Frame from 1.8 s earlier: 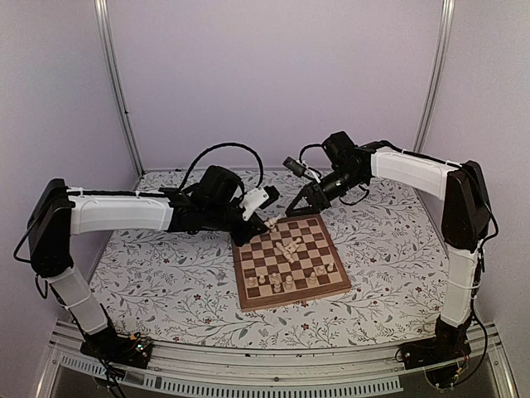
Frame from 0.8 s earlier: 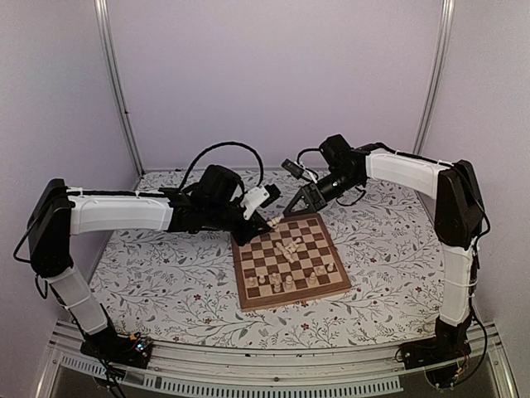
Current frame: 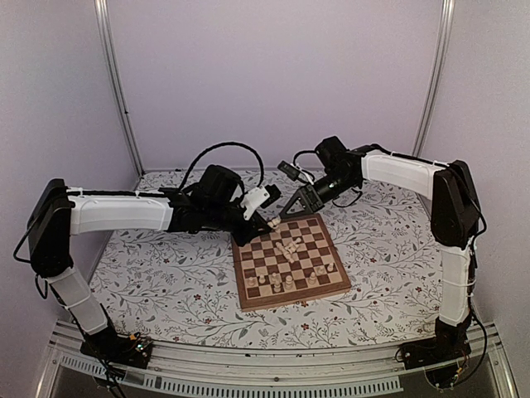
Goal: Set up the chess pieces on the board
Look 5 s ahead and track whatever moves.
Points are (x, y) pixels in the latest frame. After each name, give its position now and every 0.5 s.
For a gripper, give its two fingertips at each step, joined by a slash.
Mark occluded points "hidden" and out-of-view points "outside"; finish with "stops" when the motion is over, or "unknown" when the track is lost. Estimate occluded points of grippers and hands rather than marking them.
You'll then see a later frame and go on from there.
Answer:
light wooden pawn: (278, 219) (278, 219) (280, 216) (323, 219) (309, 255) (308, 267) (308, 272) stops
light wooden rook: (273, 226) (273, 226) (273, 226) (272, 226) (265, 225) (263, 222) (263, 221) (263, 220) (271, 210) (280, 195) (288, 181)
light wooden knight: (271, 224) (271, 224) (271, 224) (268, 225) (262, 224) (261, 221) (260, 220) (260, 220) (268, 208) (275, 193) (283, 177)
robot's left gripper: (267, 226)/(269, 229) (267, 227)/(269, 230) (266, 226)/(268, 229) (264, 227)/(266, 230) (258, 226)/(260, 229) (256, 222)/(258, 225) (256, 222)/(258, 225) (256, 222)/(258, 225) (264, 211)/(266, 214) (274, 178)/(277, 180) (282, 178)/(284, 180)
robot's right gripper: (282, 216)/(283, 216) (281, 217)/(282, 217) (284, 213)/(285, 213) (326, 216)/(326, 214) (309, 254)/(309, 251) (308, 268)/(308, 266) (309, 270)/(309, 267) (309, 272)/(309, 265) (302, 219)/(305, 213) (300, 190)/(297, 193) (299, 185)/(292, 192)

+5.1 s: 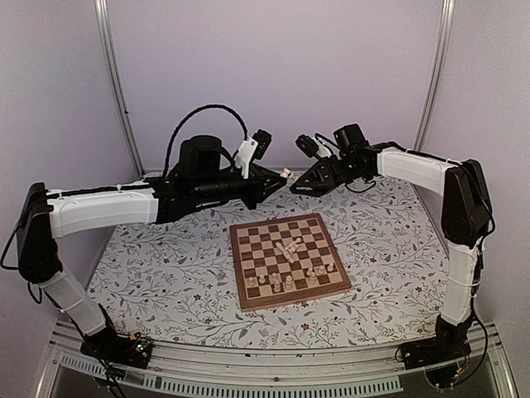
light wooden rook: (291, 177) (291, 177) (291, 177) (304, 191) (328, 235) (345, 266) hidden hidden hidden hidden hidden
light wooden knight: (285, 173) (287, 174) (287, 175) (279, 186) (258, 184) (246, 185) (249, 187) (247, 182) (248, 183) stops
robot's left gripper: (282, 179)/(285, 181) (284, 180)/(286, 182) (284, 181)/(286, 183) (275, 193)/(278, 195) (244, 187)/(247, 189) (242, 189)/(244, 191) (245, 193)/(248, 195) stops
robot's right gripper: (299, 184)/(292, 191) (299, 182)/(294, 187) (298, 183)/(296, 185) (303, 194)/(304, 195) (339, 233)/(340, 229) (352, 267)/(351, 262) (344, 272)/(343, 267) (342, 276)/(341, 271) (340, 277)/(339, 268) (336, 276)/(335, 266) (334, 280)/(332, 271)

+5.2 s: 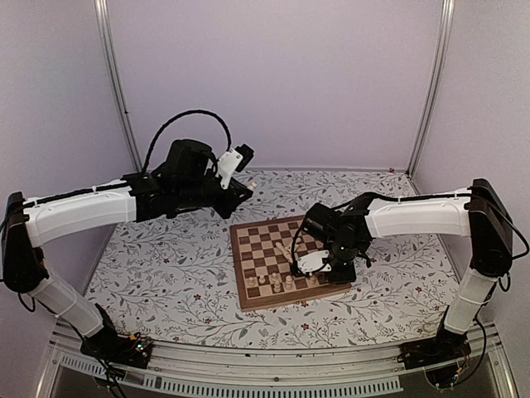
light wooden knight: (252, 187) (253, 188) (255, 191) (269, 208) (289, 231) (295, 235) (297, 231) (302, 219) (308, 207) (311, 205) (315, 201)
robot's left gripper: (247, 191)/(250, 194) (249, 193)/(252, 195) (251, 196)/(253, 198) (265, 209)/(267, 211) (286, 238)/(287, 240) (290, 241)/(290, 243) (291, 240)/(291, 242) (289, 239)/(290, 243) (280, 204)/(289, 223) (298, 192)/(307, 205) (307, 200)/(312, 206)
robot's right gripper: (332, 280)/(332, 275) (336, 279)/(335, 274) (337, 279)/(336, 270) (329, 240)/(329, 226) (317, 207)/(317, 192) (304, 229)/(301, 216) (299, 239)/(295, 228) (296, 235)/(295, 232) (316, 204)/(313, 203) (319, 204)/(315, 204) (322, 200)/(319, 200)

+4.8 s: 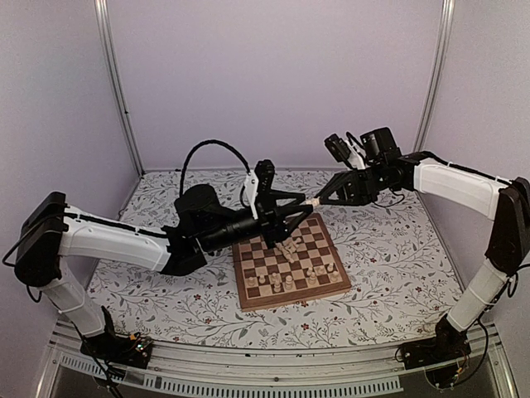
light wooden knight: (313, 202) (319, 198) (312, 213) (283, 247) (270, 272) (263, 288) stops
robot's left gripper: (305, 197)/(312, 208) (313, 197)/(316, 200) (317, 206)/(318, 207) (285, 233)/(286, 235) (260, 283)/(261, 285) (265, 282)/(266, 283) (266, 283)/(268, 285) (265, 282)/(269, 287) (267, 252)/(274, 259) (265, 218)/(273, 222) (271, 234)/(279, 236)
robot's right gripper: (321, 200)/(318, 200) (324, 199)/(321, 199) (336, 198)/(327, 195) (343, 213)/(347, 204) (345, 215)/(348, 206) (345, 219)/(347, 209) (345, 220)/(347, 211) (345, 222)/(347, 212) (342, 215)/(344, 205) (317, 227)/(319, 218) (303, 245)/(303, 233)

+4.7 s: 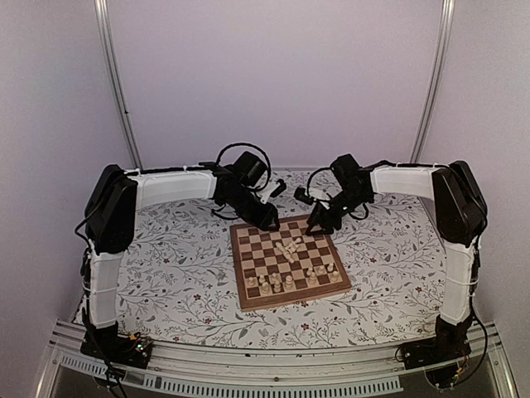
light wooden pawn: (296, 242) (296, 242) (295, 243) (297, 244) (297, 241) (296, 231) (296, 224) (298, 221) (297, 219) (295, 218) (295, 206)
light wooden chess piece: (288, 256) (288, 256) (286, 257) (285, 258) (284, 258) (279, 258) stops
light wooden pawn: (293, 250) (293, 250) (291, 250) (291, 251) (292, 252) (298, 255) (303, 258) (307, 259) stops
robot's left gripper: (270, 225)/(278, 228) (270, 242)/(278, 243) (269, 250)/(277, 250) (277, 239)/(281, 238) (289, 239)/(291, 238) (288, 247)/(290, 246) (286, 242)/(290, 241) (289, 219)/(295, 217) (290, 222)/(294, 220) (293, 223)/(295, 222) (290, 205)/(292, 205)
robot's right gripper: (307, 234)/(309, 224) (301, 246)/(300, 234) (299, 245)/(298, 239) (303, 246)/(302, 243) (303, 242)/(303, 240) (303, 240)/(303, 238) (302, 226)/(301, 223) (303, 221)/(304, 219) (301, 219)/(301, 216) (300, 219)/(300, 211) (315, 188)/(314, 190)

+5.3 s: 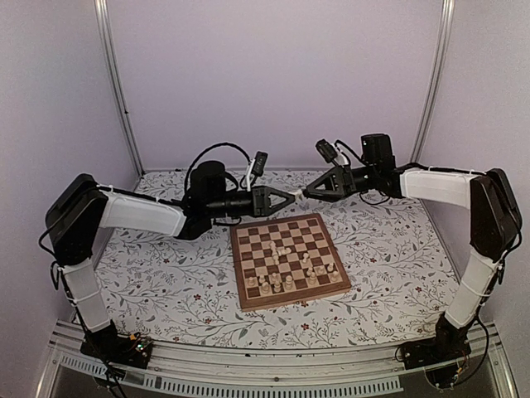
light wooden pawn: (298, 195) (300, 193) (300, 193) (298, 187) hidden hidden hidden hidden hidden (253, 291) (253, 291)
robot's left gripper: (292, 199)/(294, 199) (297, 195)/(298, 195) (299, 199)/(300, 199) (298, 198)/(301, 199) (232, 145)/(253, 153) (166, 160)/(199, 165) (168, 143)/(198, 147) (174, 145)/(203, 150) (177, 145)/(205, 150) (200, 153)/(223, 160) (235, 198)/(249, 204)
robot's right gripper: (308, 190)/(305, 195) (303, 193)/(301, 196) (302, 191)/(301, 193) (301, 189)/(301, 190) (271, 193)/(272, 190) (249, 287)/(248, 283) (251, 293)/(251, 289) (253, 293)/(252, 289) (252, 297)/(251, 284) (250, 265)/(250, 249) (308, 253)/(310, 241)

